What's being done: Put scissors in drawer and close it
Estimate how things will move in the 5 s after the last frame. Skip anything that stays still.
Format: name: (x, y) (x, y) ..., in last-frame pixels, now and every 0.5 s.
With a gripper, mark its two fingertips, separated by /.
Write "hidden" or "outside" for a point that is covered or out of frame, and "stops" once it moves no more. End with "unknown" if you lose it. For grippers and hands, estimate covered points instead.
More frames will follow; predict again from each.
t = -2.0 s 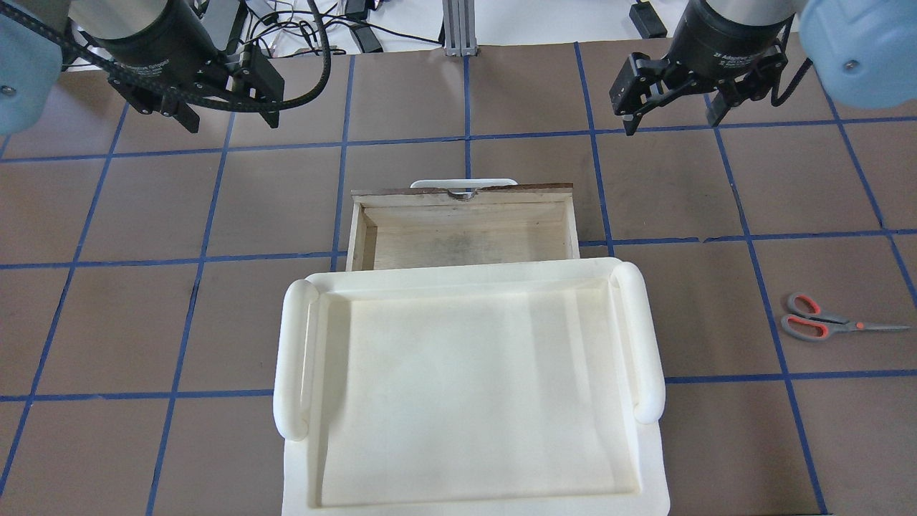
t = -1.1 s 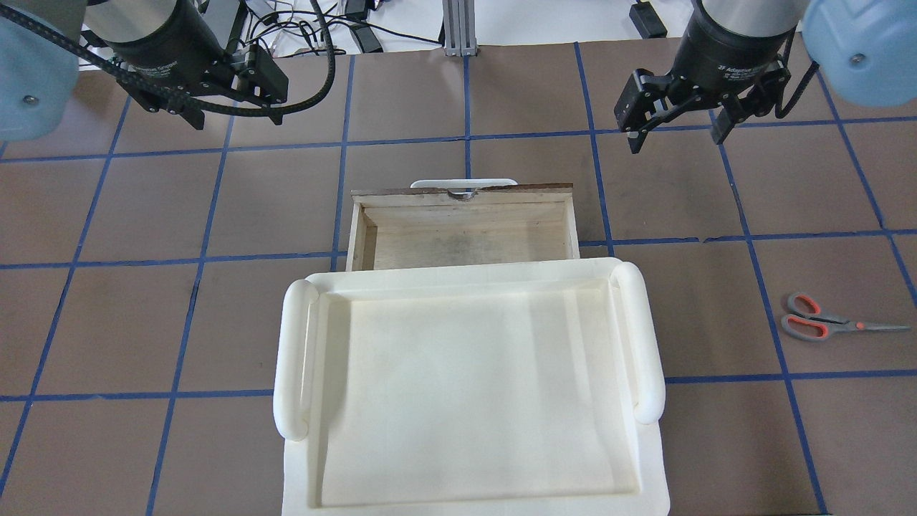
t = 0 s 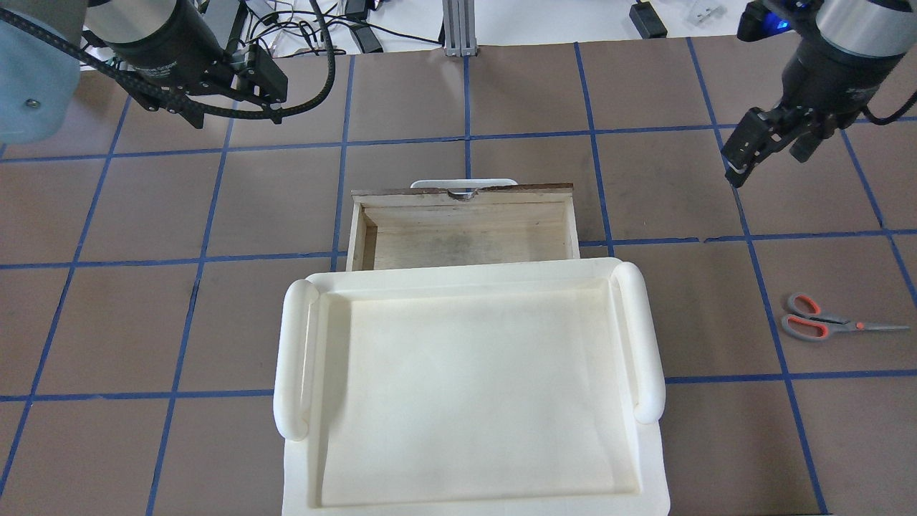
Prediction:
orange and grey scissors: (834, 321) (834, 321) (834, 321) (834, 321) (834, 321) (834, 321) (835, 325) (848, 307) (851, 243) (763, 172) (629, 178)
robot's right gripper: (774, 213)/(823, 187) (865, 285)/(881, 244) (870, 348)/(865, 296) (854, 356)/(843, 305) (850, 360)/(839, 314) (848, 356)/(840, 321) (847, 349)/(842, 330) (857, 336)/(853, 320) (871, 270)/(867, 252) (797, 188)/(793, 169) (639, 191)/(637, 173)

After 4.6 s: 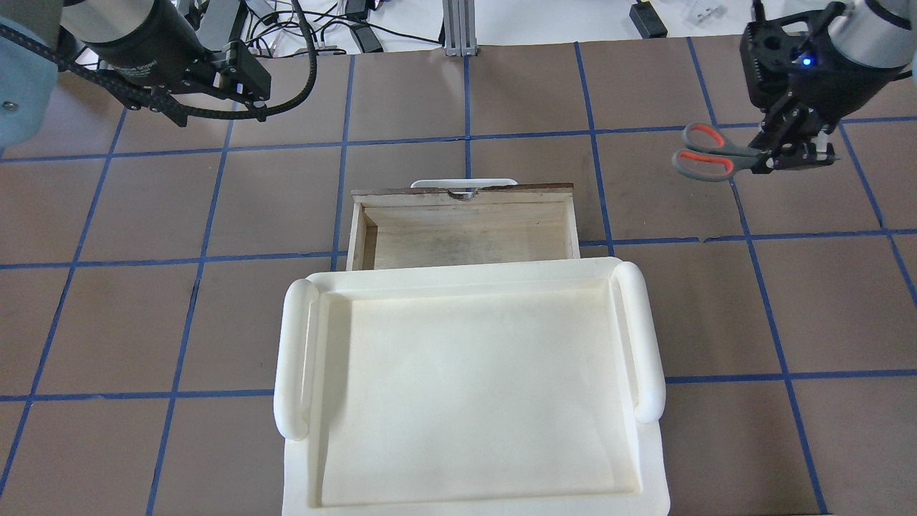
orange and grey scissors: (736, 155) (592, 186) (494, 212) (477, 232) (460, 251) (454, 258) stops
robot's left gripper: (174, 88)/(249, 85) (178, 100)/(252, 98) (179, 101)/(253, 98) (179, 101)/(253, 98) (180, 100)/(254, 98) (179, 99)/(252, 97) (177, 99)/(251, 96) (218, 93)/(290, 93) (315, 98)/(379, 99) (372, 99)/(430, 99) (408, 116)/(462, 115)
robot's right gripper: (763, 178)/(759, 159) (599, 200)/(596, 182) (487, 233)/(487, 216) (449, 255)/(449, 238) (452, 267)/(452, 248) (468, 257)/(470, 202) (561, 206)/(579, 144) (602, 166)/(664, 123) (606, 154)/(689, 134) (614, 147)/(703, 140) (626, 145)/(715, 140)

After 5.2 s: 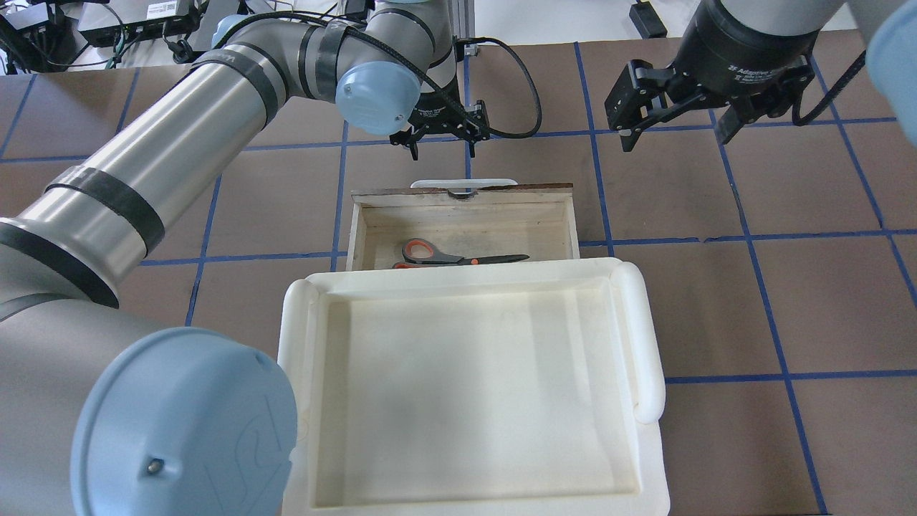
orange and grey scissors: (454, 258) (454, 258) (454, 260) (452, 268) (449, 275) (446, 280) hidden hidden hidden hidden hidden
wooden drawer with white handle: (463, 241) (463, 241) (463, 243) (463, 249) (462, 257) (459, 266) (458, 278) (458, 291) (459, 304) stops
robot's left gripper: (412, 123)/(465, 122) (410, 141)/(464, 141) (408, 154)/(462, 153) (409, 160)/(464, 158) (403, 167)/(459, 165) (397, 178)/(454, 177) (392, 190)/(450, 189) (390, 200)/(449, 200) (389, 212)/(448, 211) (393, 225)/(453, 223) (393, 235)/(454, 233)

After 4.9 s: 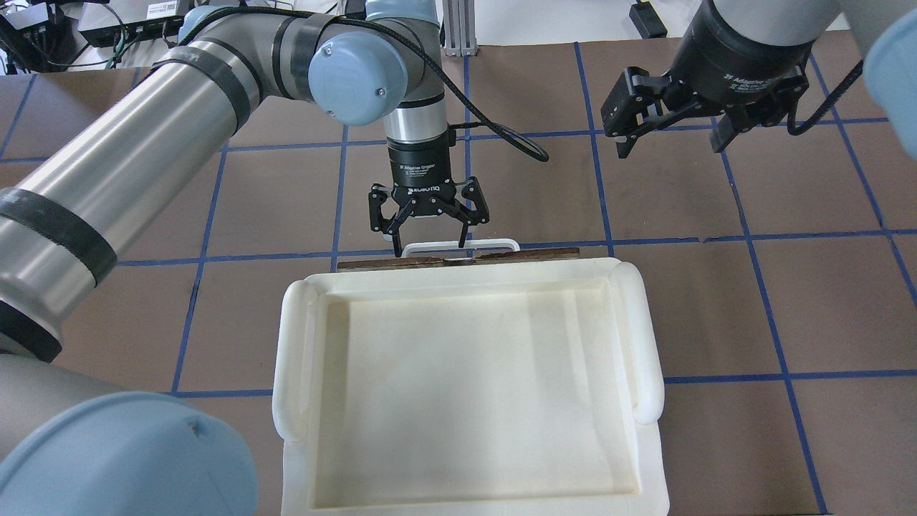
robot's left gripper: (393, 233)/(453, 231) (394, 242)/(454, 241) (388, 254)/(449, 253) (382, 267)/(445, 266) (378, 274)/(442, 273) (379, 278)/(443, 276) (380, 280)/(444, 279) (381, 266)/(447, 263) (369, 232)/(435, 229) (314, 162)/(383, 159) (255, 120)/(331, 121)

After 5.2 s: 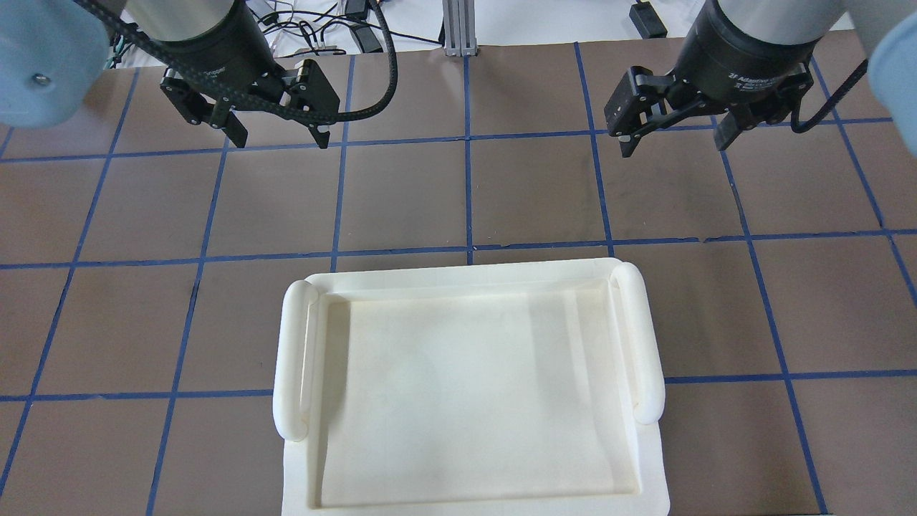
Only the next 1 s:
robot's left gripper: (236, 114)/(313, 118) (197, 99)/(274, 105) (194, 105)/(271, 110)

